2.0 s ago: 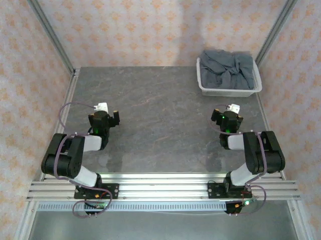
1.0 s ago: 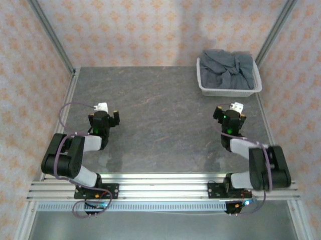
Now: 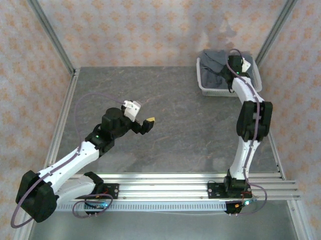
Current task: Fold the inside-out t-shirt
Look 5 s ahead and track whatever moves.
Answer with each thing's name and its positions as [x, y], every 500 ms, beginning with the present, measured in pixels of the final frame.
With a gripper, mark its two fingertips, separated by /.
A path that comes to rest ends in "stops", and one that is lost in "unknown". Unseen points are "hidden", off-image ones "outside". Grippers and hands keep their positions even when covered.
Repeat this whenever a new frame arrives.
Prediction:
grey t-shirt: [227, 70] [223, 62] [220, 55] [222, 49] [191, 122] [171, 149] [171, 149] [171, 149] [164, 147] [146, 138] [146, 138]
robot's left gripper: [138, 106]/[153, 118] [139, 109]/[154, 121] [137, 107]/[152, 118] [137, 108]/[152, 118] [132, 108]/[148, 115] [141, 129]/[154, 130] [152, 116]/[160, 114] [156, 102]/[163, 100] [140, 73]/[140, 73] [116, 105]/[116, 105] [107, 113]/[107, 113]
robot's right gripper: [227, 72]/[241, 82] [228, 71]/[228, 71] [225, 39]/[225, 39] outside [169, 61]/[172, 62] [185, 100]/[197, 103] [185, 122]/[194, 124] [185, 122]/[196, 125] [190, 120]/[190, 120] [177, 126]/[184, 127] [153, 112]/[164, 109]

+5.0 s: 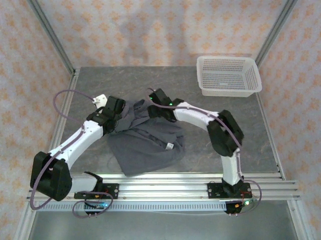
grey t-shirt: [146, 138] [146, 138] [141, 98] [150, 99] [153, 107] [153, 114] [154, 118] [155, 119] [154, 117] [153, 115] [153, 114]
robot's left gripper: [107, 113]/[107, 113] [106, 113]/[106, 113] [67, 79]/[67, 79] [76, 74]/[76, 74] [57, 68]/[57, 68] [102, 62]/[103, 61] [99, 85]/[111, 76] [146, 135]/[160, 140] [148, 141]/[161, 147] [157, 148]/[168, 158] [167, 147]/[178, 158]
robot's right gripper: [152, 111]/[163, 109] [153, 106]/[153, 106] [196, 56]/[196, 56] [208, 67]/[208, 67] [226, 45]/[226, 45] [177, 38]/[177, 38] [183, 63]/[194, 67] [186, 137]/[198, 140] [186, 146]/[186, 146] [184, 137]/[184, 137] [183, 132]/[183, 132]

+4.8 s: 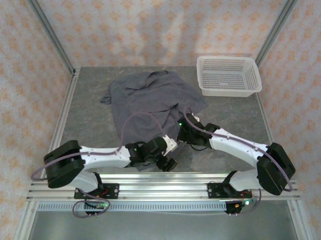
grey t-shirt: [153, 115] [153, 112] [153, 110] [153, 110] [153, 110] [153, 109] [154, 109] [154, 108] [155, 107] [158, 109] [162, 112]
robot's left gripper: [165, 150]/[175, 162] [163, 141]/[171, 147] [157, 140]/[157, 140] [156, 129]/[156, 129] [149, 128]/[156, 131] [143, 134]/[160, 142] [150, 121]/[150, 121] [151, 123]/[151, 123] [150, 125]/[150, 126] [156, 110]/[156, 111] [162, 113]/[162, 113]
robot's right gripper: [183, 136]/[183, 136] [189, 130]/[189, 130] [189, 131]/[191, 131] [163, 142]/[175, 137] [168, 127]/[168, 127] [169, 127]/[169, 127] [179, 133]/[184, 132] [148, 146]/[148, 146] [158, 124]/[158, 124] [152, 123]/[152, 123] [160, 112]/[160, 112]

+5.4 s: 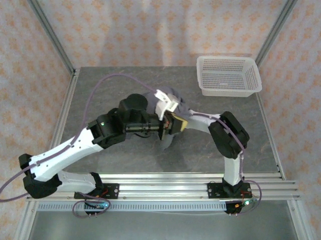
grey t-shirt: [165, 113] [165, 129] [168, 131] [169, 131] [164, 127] [160, 127] [167, 124] [168, 136] [167, 134] [164, 138] [161, 142]
robot's left gripper: [186, 122]/[186, 122] [195, 146]/[195, 146] [200, 160]/[200, 161] [198, 152]/[198, 152] [131, 85]/[131, 85] [118, 117]/[118, 117] [115, 109]/[126, 104] [153, 104]/[162, 109] [150, 97]/[150, 97] [128, 116]/[130, 115] [123, 112]/[132, 109]
robot's right gripper: [153, 103]/[153, 103] [152, 111]/[152, 111] [155, 115]/[161, 113] [163, 118]/[163, 118] [163, 140]/[163, 140] [168, 118]/[168, 118] [173, 107]/[173, 107] [164, 114]/[164, 114] [160, 119]/[160, 119] [176, 104]/[176, 104] [174, 106]/[176, 106]

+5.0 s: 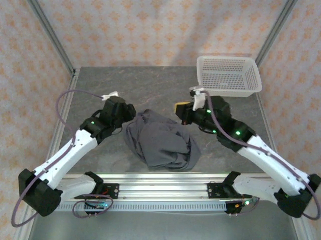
robot's left gripper: [123, 111]/[131, 108] [116, 135]/[124, 132] [137, 138]/[144, 136] [151, 137]/[151, 137] [149, 116]/[149, 116] [146, 119]/[146, 119] [135, 121]/[142, 119] [139, 130]/[144, 131] [151, 132]/[155, 133] [154, 130]/[154, 130] [154, 120]/[154, 120]
robot's right gripper: [175, 106]/[176, 105] [151, 142]/[156, 140] [171, 126]/[171, 126] [168, 128]/[168, 128] [186, 139]/[190, 139] [148, 130]/[155, 125] [151, 128]/[151, 128] [157, 119]/[157, 119] [154, 121]/[154, 121] [160, 121]/[160, 121] [174, 124]/[178, 124]

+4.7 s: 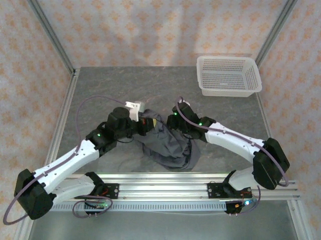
robot's left gripper: [155, 121]/[155, 121] [155, 121]/[155, 121] [147, 119]/[147, 119] [148, 117]/[148, 117] [138, 114]/[138, 114] [131, 119]/[140, 117] [138, 128]/[147, 131] [144, 120]/[144, 120] [151, 119]/[151, 119] [151, 121]/[151, 121] [133, 123]/[143, 124]
robot's right gripper: [170, 120]/[174, 120] [162, 126]/[167, 124] [152, 144]/[159, 141] [152, 131]/[161, 126] [156, 130]/[156, 130] [159, 127]/[159, 127] [156, 125]/[156, 125] [157, 126]/[157, 126] [160, 132]/[167, 128] [157, 125]/[157, 125] [160, 124]/[160, 124]

